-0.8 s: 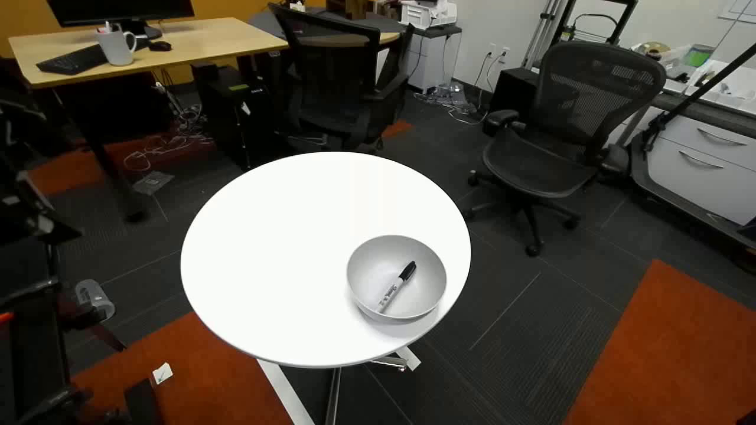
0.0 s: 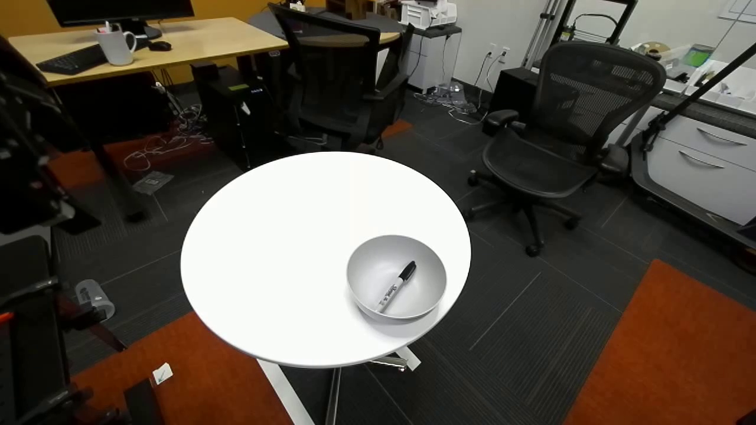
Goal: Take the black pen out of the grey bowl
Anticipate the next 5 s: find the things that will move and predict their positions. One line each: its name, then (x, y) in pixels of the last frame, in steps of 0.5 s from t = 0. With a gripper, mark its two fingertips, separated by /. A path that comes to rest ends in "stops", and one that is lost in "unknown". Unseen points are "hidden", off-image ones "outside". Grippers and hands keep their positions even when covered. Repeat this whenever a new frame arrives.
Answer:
gripper: (95, 221)/(82, 150) (252, 205)/(212, 168) (358, 215)/(309, 196) (411, 230)/(358, 213) (421, 254)/(368, 235) (418, 260)/(367, 241) (417, 264)/(368, 247) (413, 283)/(367, 264) (417, 286)/(372, 268) (419, 289)/(377, 271) (412, 288)/(393, 280)

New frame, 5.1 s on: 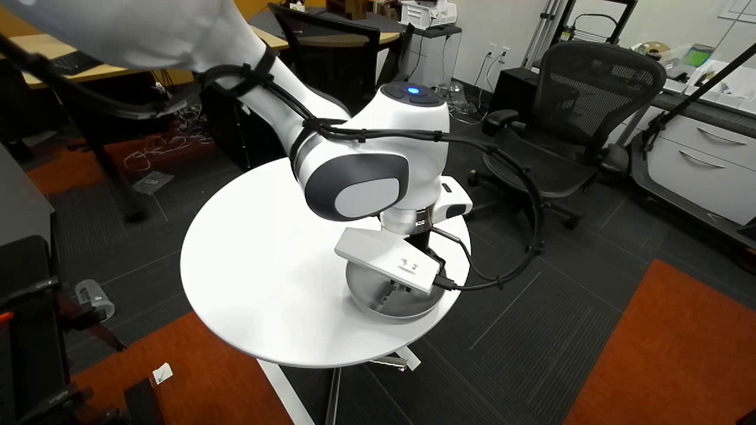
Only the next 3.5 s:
black and grey marker pen: (395, 287) (400, 285) (404, 237) (401, 224) (398, 210) (395, 198) (409, 207) (423, 217)
gripper: (410, 287)/(396, 281) (411, 283)/(404, 280) (420, 226)/(412, 224) (387, 162)/(380, 162) (385, 172)/(378, 173) (397, 190)/(391, 191) (400, 194)/(388, 197) (413, 180)/(381, 187)

